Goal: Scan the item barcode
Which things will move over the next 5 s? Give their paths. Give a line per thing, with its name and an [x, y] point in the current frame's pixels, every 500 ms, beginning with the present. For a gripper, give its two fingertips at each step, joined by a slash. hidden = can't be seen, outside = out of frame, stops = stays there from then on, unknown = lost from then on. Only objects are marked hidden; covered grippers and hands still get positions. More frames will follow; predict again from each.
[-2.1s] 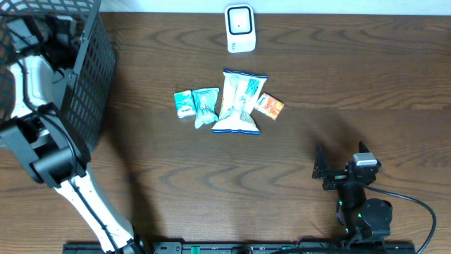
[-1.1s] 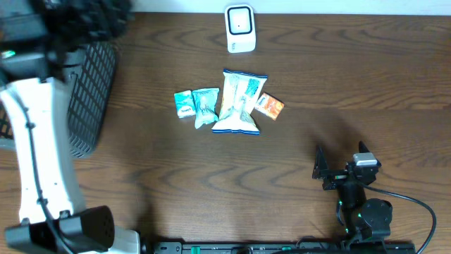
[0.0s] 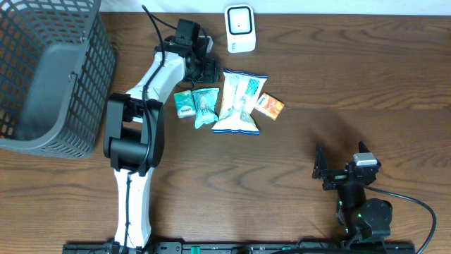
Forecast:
robot's left gripper: [198, 73]/[217, 74] [187, 57]/[217, 58] [142, 90]/[181, 90] [115, 135]/[160, 133] [82, 166]/[130, 151] [57, 151]/[99, 120] [78, 117]/[117, 89] [34, 146]/[63, 108] stops
robot's right gripper: [318, 146]/[356, 143] [318, 146]/[356, 143] [318, 146]/[356, 143] [318, 146]/[356, 143] [318, 146]/[356, 143] [318, 146]/[356, 143] [318, 146]/[356, 143] [318, 146]/[356, 143] [310, 146]/[344, 136] [359, 146]/[389, 127] [290, 69]/[326, 61]

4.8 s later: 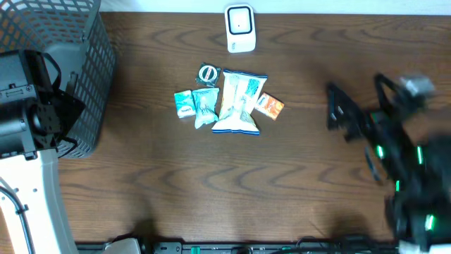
large snack bag: [240, 102] [240, 102] [240, 102] [240, 102] [240, 102] [240, 102] [238, 107] [238, 107] [237, 111] stops
orange tissue pack: [269, 106] [269, 106] [269, 106] [271, 107] [281, 113] [287, 116] [287, 116] [287, 116] hidden hidden hidden
robot's right gripper: [324, 81]/[365, 73] [266, 67]/[280, 64] [258, 97]/[258, 97] [259, 104]/[259, 104] [277, 98]/[277, 98] [239, 96]/[239, 96] [249, 125]/[249, 125] [234, 101]/[234, 101] [245, 139]/[245, 139] [230, 105]/[230, 105] [239, 143]/[239, 143]

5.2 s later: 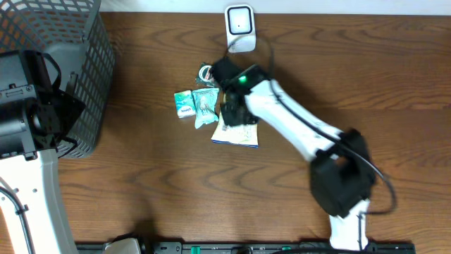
large snack bag: [238, 114] [238, 116] [238, 117] [238, 119] [238, 119] [238, 119] [236, 117] [235, 110] [249, 94] [242, 88] [244, 97]
robot's right gripper: [237, 121]/[241, 120] [243, 96]/[247, 96] [245, 108]/[253, 106] [227, 135]/[236, 132] [243, 134]/[262, 127] [241, 120]/[266, 119] [236, 120]/[259, 126] [236, 117]/[236, 117] [253, 83]/[253, 83] [248, 85]/[248, 85] [247, 86]/[247, 86]

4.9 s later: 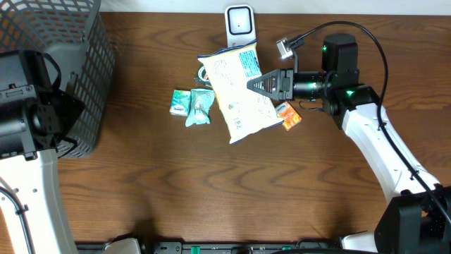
large snack bag: [240, 92] [257, 116] [248, 121] [238, 126] [233, 140] [231, 146] [231, 146] [249, 137] [258, 100] [249, 123] [241, 145]
robot's right gripper: [247, 86]/[247, 86] [256, 110]/[256, 110] [266, 115]/[266, 115] [249, 133]/[249, 133] [212, 129]/[240, 114] [238, 143]/[267, 141] [228, 148]/[240, 149] [252, 138]/[252, 138] [268, 115]/[268, 115] [232, 152]/[246, 139] [217, 127]/[244, 113]

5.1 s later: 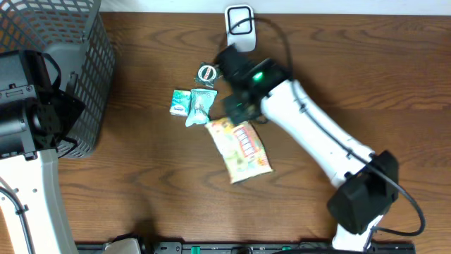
large snack bag: [239, 150] [236, 149] [234, 148] [234, 69] [236, 22] [246, 17] [338, 28] [399, 47] [414, 61] [429, 74] [432, 77]
robot's right gripper: [235, 117]/[254, 109] [233, 145]/[258, 136] [239, 148]/[239, 148] [241, 59]/[241, 59] [242, 15]/[242, 15] [252, 9]/[252, 9] [362, 21]/[362, 21] [426, 62]/[448, 73] [355, 61]/[368, 73] [284, 104]/[312, 102] [279, 117]/[297, 113]

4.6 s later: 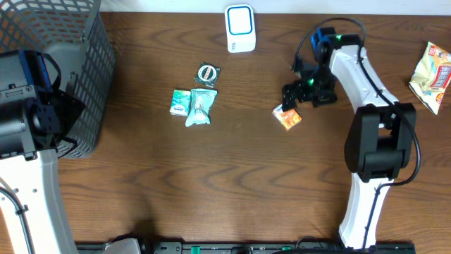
orange tissue pack: [287, 116] [279, 117] [272, 118] [255, 101] [257, 92] [250, 80] [239, 66] [232, 58] hidden hidden hidden
robot's right gripper: [285, 110]/[312, 107] [281, 117]/[292, 115] [277, 121]/[277, 121] [254, 101]/[254, 101] [254, 92]/[254, 92] [254, 91]/[254, 91] [239, 97]/[239, 97] [235, 50]/[235, 50] [245, 9]/[245, 9] [241, 21]/[242, 21] [295, 19]/[295, 19]

